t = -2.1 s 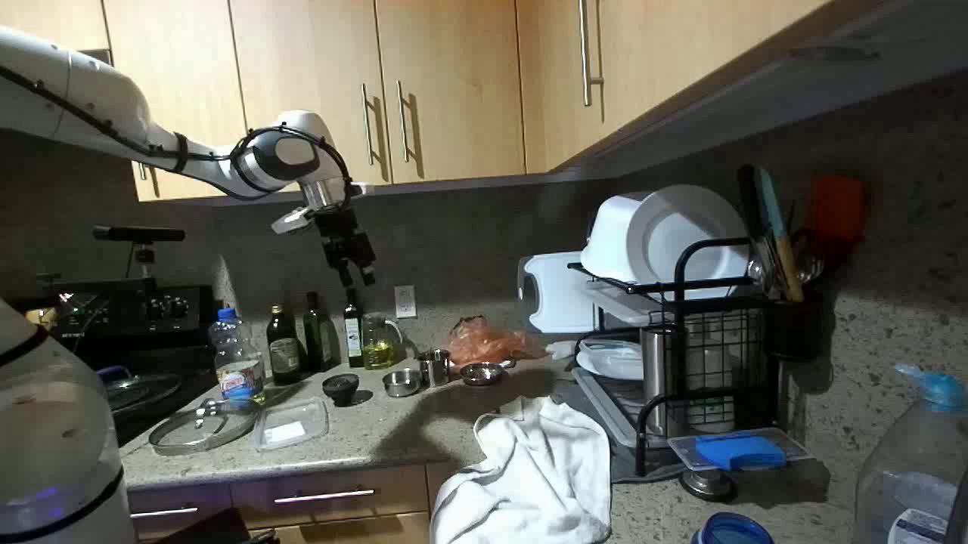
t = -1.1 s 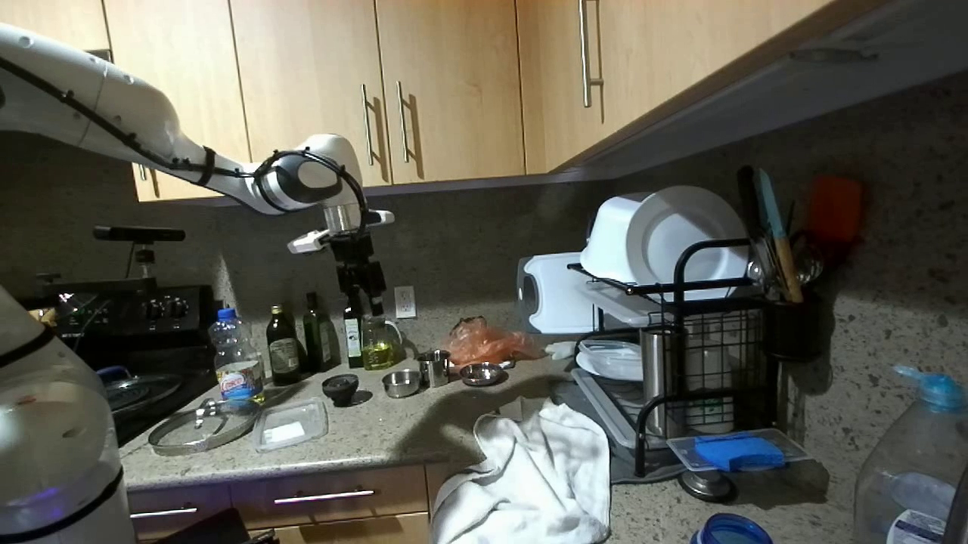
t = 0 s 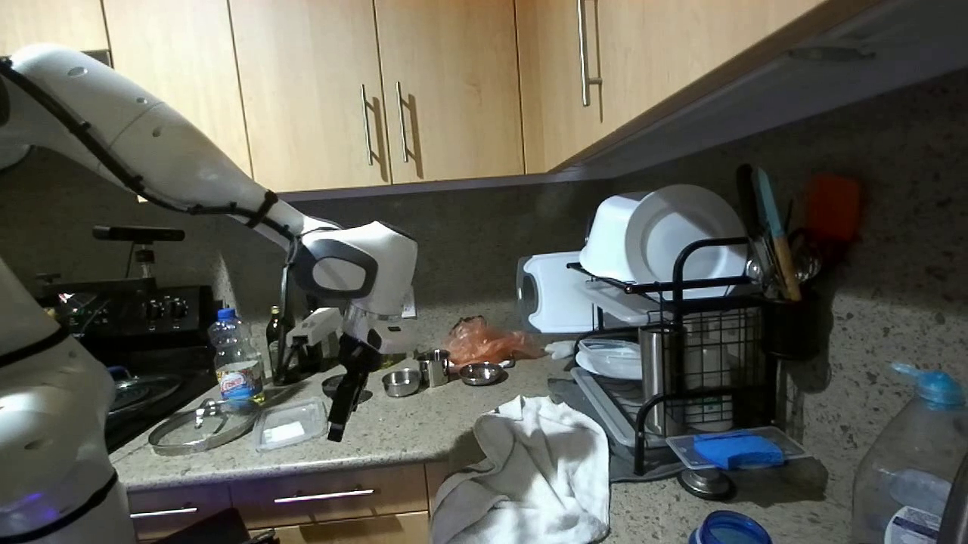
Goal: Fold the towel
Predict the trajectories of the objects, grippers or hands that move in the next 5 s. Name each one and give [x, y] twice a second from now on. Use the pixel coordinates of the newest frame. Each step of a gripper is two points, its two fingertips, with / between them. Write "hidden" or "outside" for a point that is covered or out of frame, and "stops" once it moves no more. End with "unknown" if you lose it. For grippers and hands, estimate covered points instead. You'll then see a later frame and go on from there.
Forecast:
gripper: [337, 438]/[350, 410] [338, 435]/[352, 407] [354, 430]/[379, 401] [365, 465]/[404, 442] [354, 530]/[407, 512] outside outside/[458, 534] outside/[473, 526] outside/[475, 531] outside outside

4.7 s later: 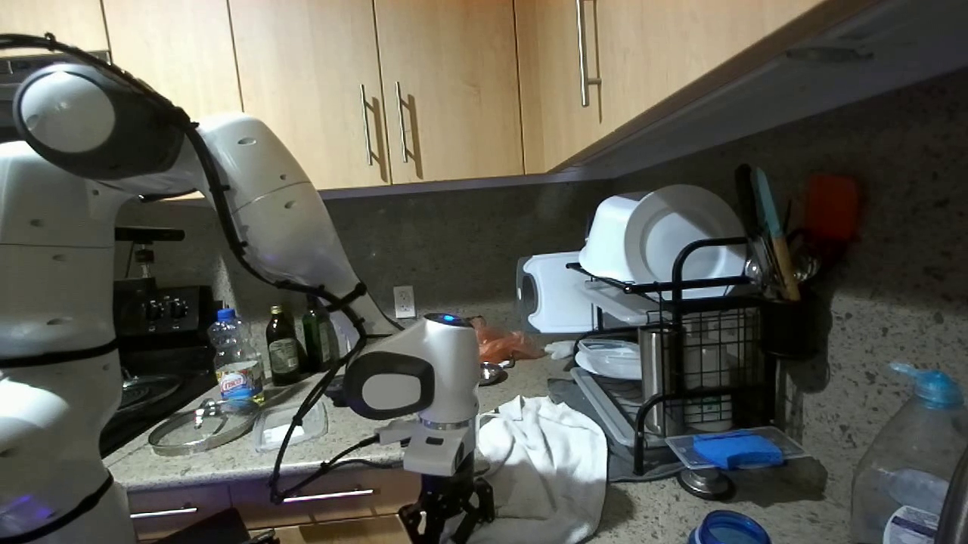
white towel: [526, 485] [523, 484] [522, 482] [513, 466] [508, 456] [511, 449] [514, 462] [512, 470] stops
gripper: outside outside outside [448, 468]/[448, 468] [444, 430]/[445, 430] [451, 415]/[451, 414] [461, 388]/[466, 384] [376, 421]/[393, 398] [347, 425]/[370, 396] [366, 448]/[402, 422] [379, 509]/[425, 488]

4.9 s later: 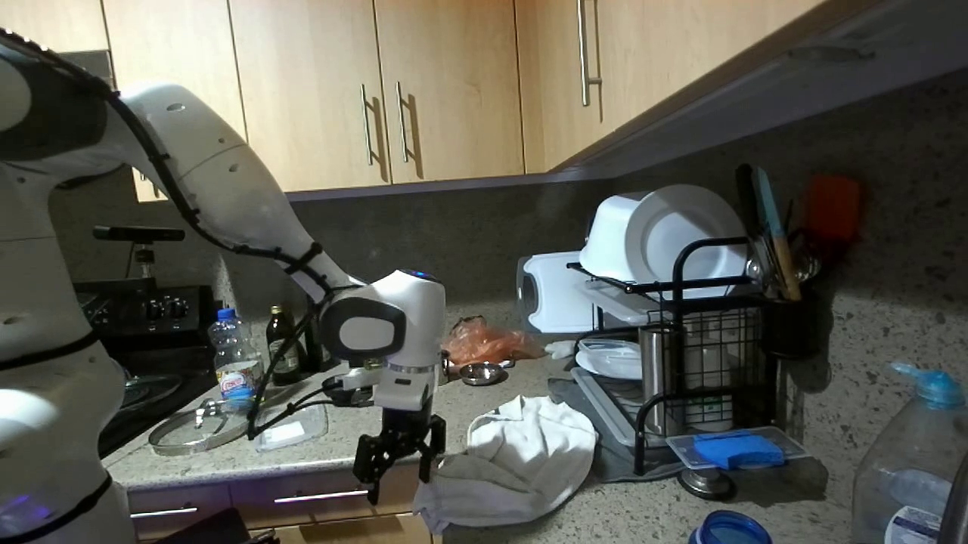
white towel: [511, 470] [511, 470] [511, 470] [510, 470] [508, 471] [509, 466] [510, 460] [511, 456] [508, 454] stops
gripper: [376, 501]/[422, 480] [404, 534]/[451, 513] [419, 524]/[462, 503] [435, 522]/[455, 511] [447, 519]/[448, 519] [448, 508]/[448, 508] [462, 440]/[462, 440] [463, 423]/[463, 423] [462, 408]/[463, 408] [469, 386]/[470, 386] [471, 385]/[471, 385]

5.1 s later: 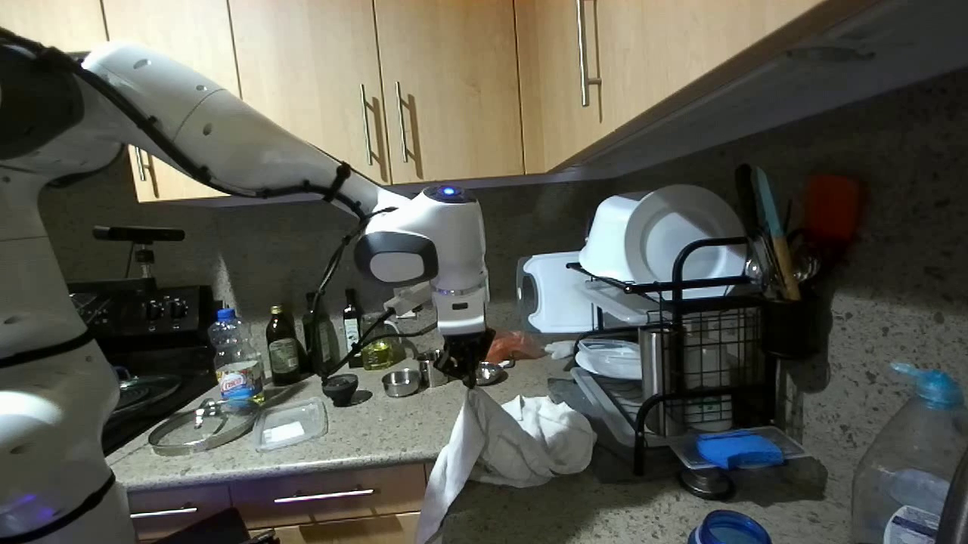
white towel: [504, 450] [504, 449] [507, 447] [511, 445] [515, 443] [516, 443] stops
gripper: [471, 385]/[471, 385] [478, 379]/[478, 379] [508, 361]/[508, 361] [516, 364]/[516, 364] [535, 362]/[535, 362] [538, 365]/[538, 365] [546, 360]/[546, 360] [560, 358]/[561, 358] [566, 370]/[567, 370] [565, 381]/[574, 373] [556, 381]/[579, 362]

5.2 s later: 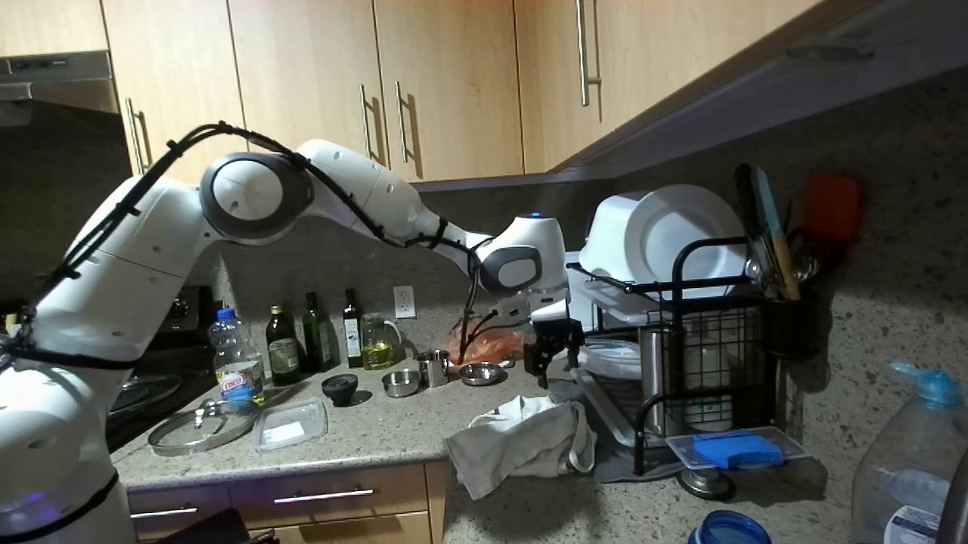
gripper: [545, 386]/[572, 367] [522, 409]/[557, 394] [480, 419]/[515, 411] [481, 423]/[515, 416] [467, 445]/[502, 439] [463, 465]/[500, 456] [465, 482]/[503, 471] [478, 488]/[498, 482] [493, 484]/[493, 484] [487, 468]/[488, 467] [490, 447]/[490, 447]

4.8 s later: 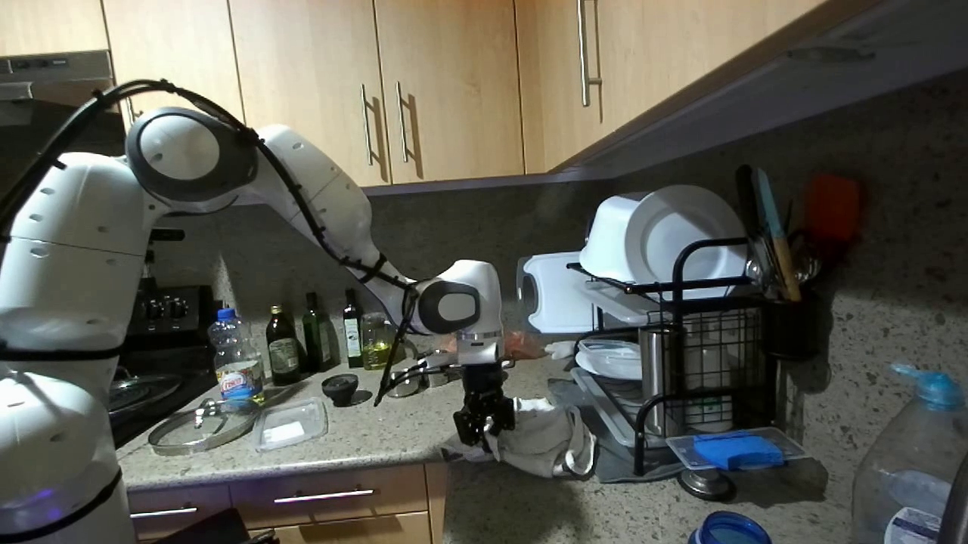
gripper: [489, 455]/[489, 455] [496, 438]/[496, 438] [500, 438]/[501, 437] [500, 440]/[508, 435] [505, 435]/[506, 434] [505, 424]/[505, 423] [505, 403]/[506, 403] [501, 397]/[502, 396] [499, 402]/[500, 402] [506, 384]/[507, 384] [513, 362]/[513, 362]

